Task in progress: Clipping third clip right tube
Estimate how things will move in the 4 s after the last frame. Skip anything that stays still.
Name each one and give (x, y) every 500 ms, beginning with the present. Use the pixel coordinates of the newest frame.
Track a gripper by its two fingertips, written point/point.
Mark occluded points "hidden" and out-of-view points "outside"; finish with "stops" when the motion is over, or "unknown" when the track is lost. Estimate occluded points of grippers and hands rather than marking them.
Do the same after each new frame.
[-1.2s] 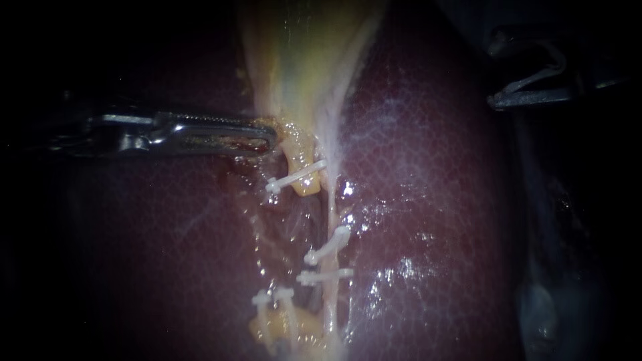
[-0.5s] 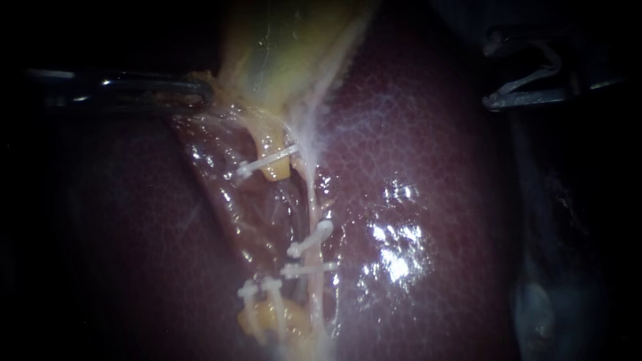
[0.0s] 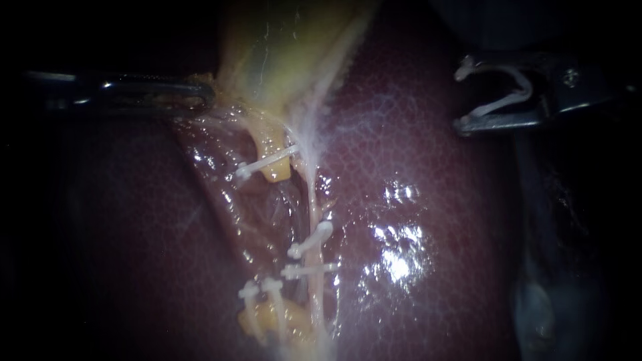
white surgical clip: (495, 90) (417, 148) (375, 176) (355, 187) (331, 194) (313, 193) (306, 191) (305, 187) (306, 183)
right gripper: (462, 61)/(455, 126) (386, 126)/(380, 185) (347, 156)/(336, 209) (330, 171)/(318, 218) (306, 182)/(296, 221) (282, 185)/(279, 214) (268, 184)/(270, 212) (265, 185)/(268, 203) (266, 185)/(268, 196)

